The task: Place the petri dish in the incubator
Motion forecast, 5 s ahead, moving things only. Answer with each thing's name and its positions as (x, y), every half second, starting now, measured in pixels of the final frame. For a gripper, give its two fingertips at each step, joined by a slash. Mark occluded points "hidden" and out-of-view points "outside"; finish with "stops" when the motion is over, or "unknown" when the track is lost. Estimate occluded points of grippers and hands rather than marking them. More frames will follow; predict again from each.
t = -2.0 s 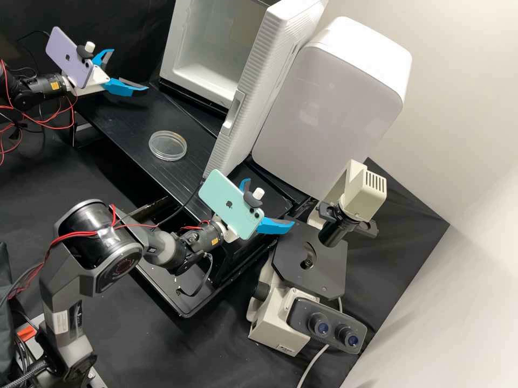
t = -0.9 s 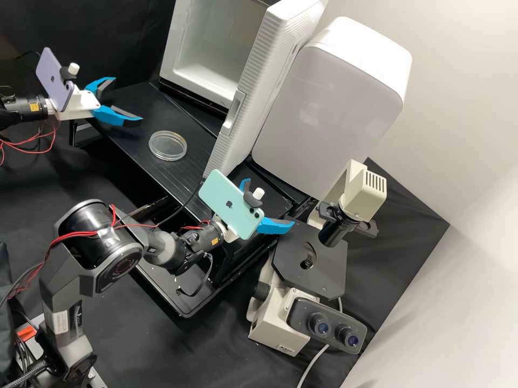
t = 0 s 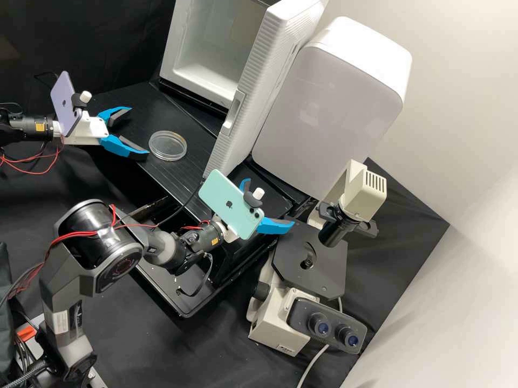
robot's left gripper: (142, 155)/(124, 113) (159, 159)/(142, 117) (163, 170)/(153, 133) (164, 168)/(151, 128) (170, 165)/(154, 126) (172, 154)/(165, 137) stops

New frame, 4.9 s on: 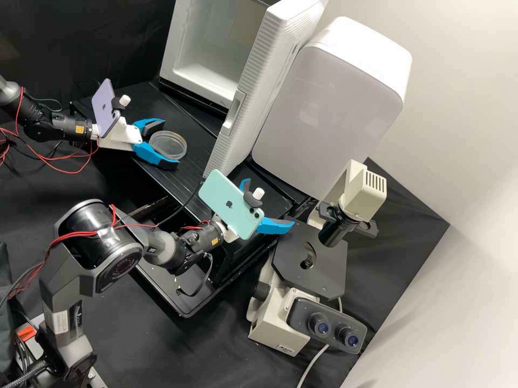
clear petri dish: (168, 145) (168, 143) (169, 141) (170, 132) (172, 122) (174, 112) (190, 93) (208, 78) (211, 76) (208, 71) (207, 69)
robot's left gripper: (173, 154)/(167, 137) (173, 151)/(166, 135) (173, 150)/(165, 134) (173, 150)/(165, 134) (170, 146)/(162, 130) (175, 121)/(168, 104) (194, 104)/(183, 85) (215, 86)/(198, 69) (221, 86)/(203, 69) (219, 78)/(199, 65) (214, 75)/(194, 62)

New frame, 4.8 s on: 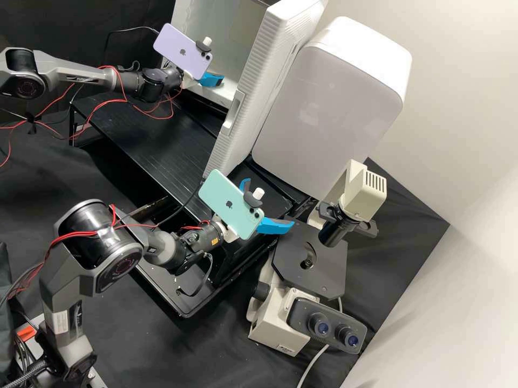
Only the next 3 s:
clear petri dish: (206, 69) (209, 70) (213, 72) (217, 74) stops
robot's left gripper: (214, 75)/(194, 62) (215, 75)/(195, 62) (221, 80)/(202, 67) (234, 91)/(192, 61) (238, 94)/(197, 64) (236, 97)/(196, 64) (228, 100)/(190, 64)

